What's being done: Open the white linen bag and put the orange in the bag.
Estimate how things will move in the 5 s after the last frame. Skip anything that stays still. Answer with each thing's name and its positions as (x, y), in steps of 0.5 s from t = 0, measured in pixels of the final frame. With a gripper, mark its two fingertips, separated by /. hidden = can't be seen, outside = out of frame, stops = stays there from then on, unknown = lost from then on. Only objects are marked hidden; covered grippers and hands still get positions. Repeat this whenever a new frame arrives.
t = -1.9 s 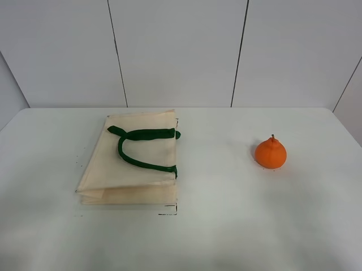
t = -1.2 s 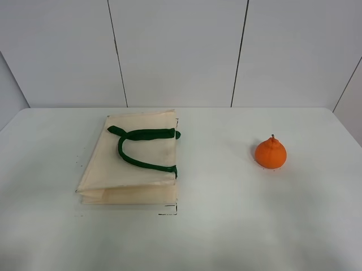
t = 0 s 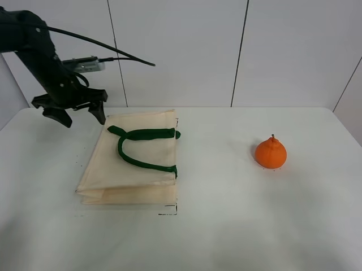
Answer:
white linen bag with green handles: (133, 158) (133, 158) (133, 158) (133, 158) (133, 158) (133, 158) (131, 148) (131, 146) (132, 143) stops
left gripper: (70, 127)/(103, 124) (103, 137)/(134, 133) (109, 153)/(139, 154) (112, 154)/(139, 153) (117, 157)/(136, 156) (121, 134)/(126, 133) (106, 53)/(111, 54) (103, 47)/(109, 48) (100, 41)/(107, 42) (99, 37)/(105, 38) (99, 37)/(105, 38)
right gripper: outside outside outside outside outside outside outside outside outside (263, 148)/(296, 143) (258, 157)/(288, 152)

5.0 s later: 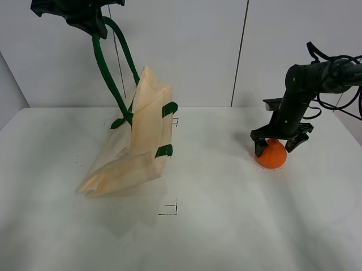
white linen bag with green handles: (132, 141) (132, 141) (136, 135) (137, 134) (137, 134) (138, 135) stops
orange: (270, 154) (270, 150) (229, 84) (170, 101) (150, 116) (144, 126) (138, 135) (133, 145) stops
left gripper: (99, 37)/(105, 38) (99, 37)/(105, 38) (95, 28)/(101, 30) stops
right gripper: (258, 157)/(288, 152) (268, 152)/(278, 144) (226, 88)/(236, 81) (167, 104)/(178, 99) (139, 117)/(161, 116) (169, 113)/(196, 113) (209, 107)/(238, 106) (248, 101)/(280, 100) (273, 105)/(311, 103) outside outside

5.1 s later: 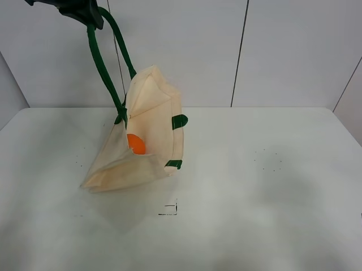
white linen bag with green handles: (140, 137) (140, 137) (140, 137) (140, 137) (143, 145) (144, 151) stops
left gripper: (94, 28)/(101, 29) (94, 28)/(101, 29) (94, 28)/(101, 29) (95, 28)/(102, 30) (119, 63)/(125, 65) (137, 106)/(148, 107) (113, 106)/(140, 110) (80, 104)/(108, 104) (61, 105)/(89, 103) (32, 95)/(67, 91) outside

